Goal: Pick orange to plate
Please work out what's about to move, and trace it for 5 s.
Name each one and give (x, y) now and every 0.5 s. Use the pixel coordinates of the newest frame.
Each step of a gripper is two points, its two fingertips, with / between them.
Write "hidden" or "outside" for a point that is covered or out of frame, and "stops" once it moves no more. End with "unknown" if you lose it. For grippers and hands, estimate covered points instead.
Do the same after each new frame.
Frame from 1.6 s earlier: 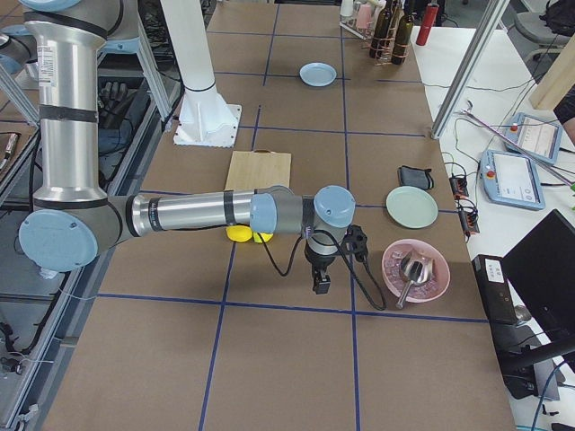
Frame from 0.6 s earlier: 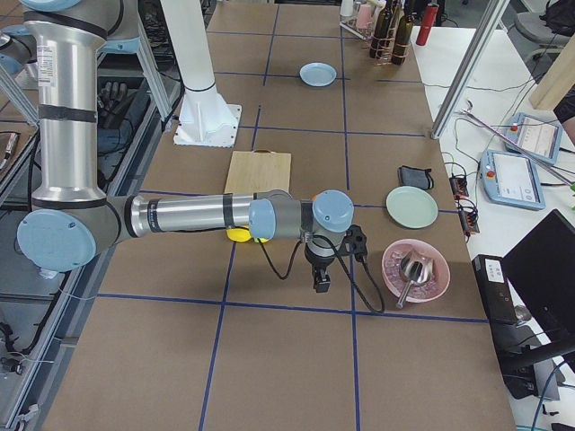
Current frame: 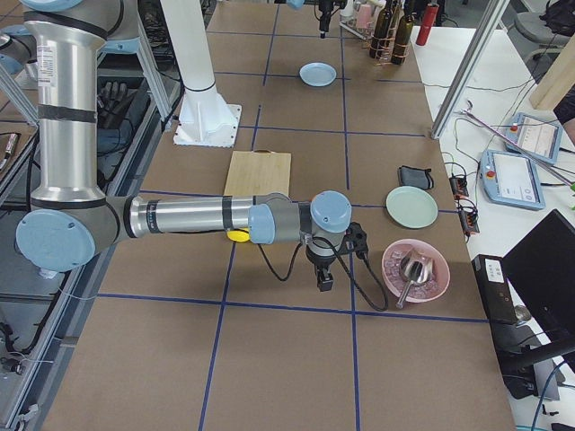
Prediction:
light blue plate: (318, 75) (318, 75) (318, 75) (318, 75) (317, 82) (316, 101) (311, 117) (308, 127) stops
robot's left gripper: (324, 32)/(320, 38) (318, 50)/(316, 57) (318, 59)/(316, 66) (317, 63)/(316, 67) (321, 66)/(321, 66) (318, 88)/(318, 88) (310, 110)/(310, 110) (307, 116)/(307, 116) (308, 114)/(308, 116) (311, 110)/(310, 113) (312, 109)/(312, 113)
robot's right gripper: (313, 255)/(321, 284) (313, 255)/(320, 284) (312, 253)/(320, 283) (312, 253)/(319, 282) (312, 253)/(320, 282) (313, 250)/(322, 279) (312, 249)/(322, 277) (311, 246)/(321, 273) (311, 234)/(322, 259) (322, 201)/(327, 225) (322, 187)/(325, 208)

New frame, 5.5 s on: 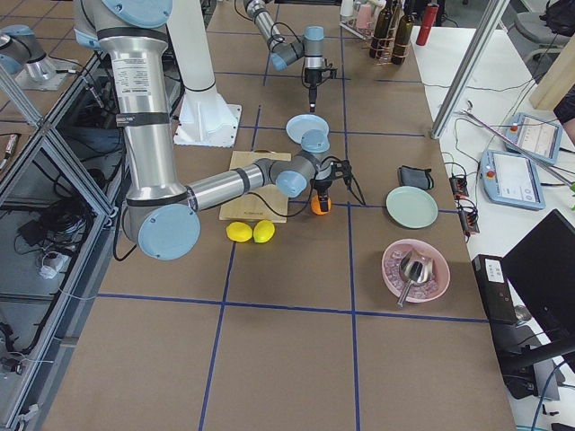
orange fruit: (321, 204) (322, 199) (323, 193) (324, 188) (319, 166) (314, 142) (308, 120) (309, 123) (309, 126) (309, 127) hidden
robot's left gripper: (312, 109)/(312, 113) (312, 109)/(312, 113) (312, 109)/(312, 112) (312, 106)/(312, 109) (312, 82)/(311, 83) (312, 74)/(312, 75) (313, 74)/(312, 75) (313, 75)/(312, 76) (313, 75)/(312, 76) (314, 74)/(313, 75) (321, 58)/(320, 60)
robot's right gripper: (323, 191)/(325, 210) (321, 194)/(323, 214) (318, 196)/(321, 214) (320, 188)/(322, 203) (319, 142)/(319, 157) (306, 118)/(304, 132) (308, 116)/(306, 129) (310, 121)/(308, 134) (308, 121)/(306, 136) (307, 113)/(305, 129) (310, 131)/(310, 150)

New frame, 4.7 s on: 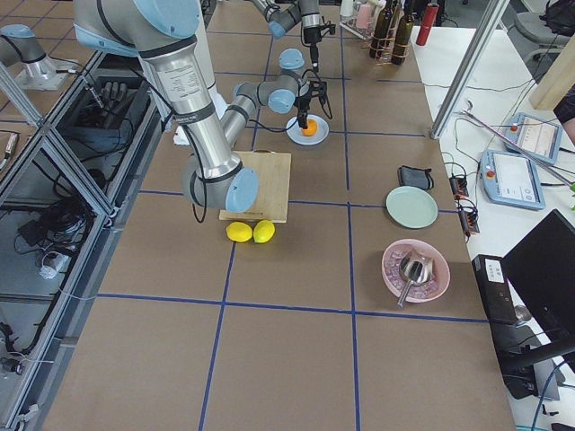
robot's left gripper: (316, 72)/(315, 72) (324, 48)/(322, 50) (333, 18)/(327, 23) outside outside outside stops
robot's right gripper: (307, 112)/(305, 129) (314, 149)/(316, 169) (322, 201)/(330, 224) (317, 237)/(329, 264) (315, 245)/(324, 274) (315, 245)/(324, 274) (314, 247)/(322, 276) (316, 251)/(323, 280) (317, 253)/(325, 282) stops

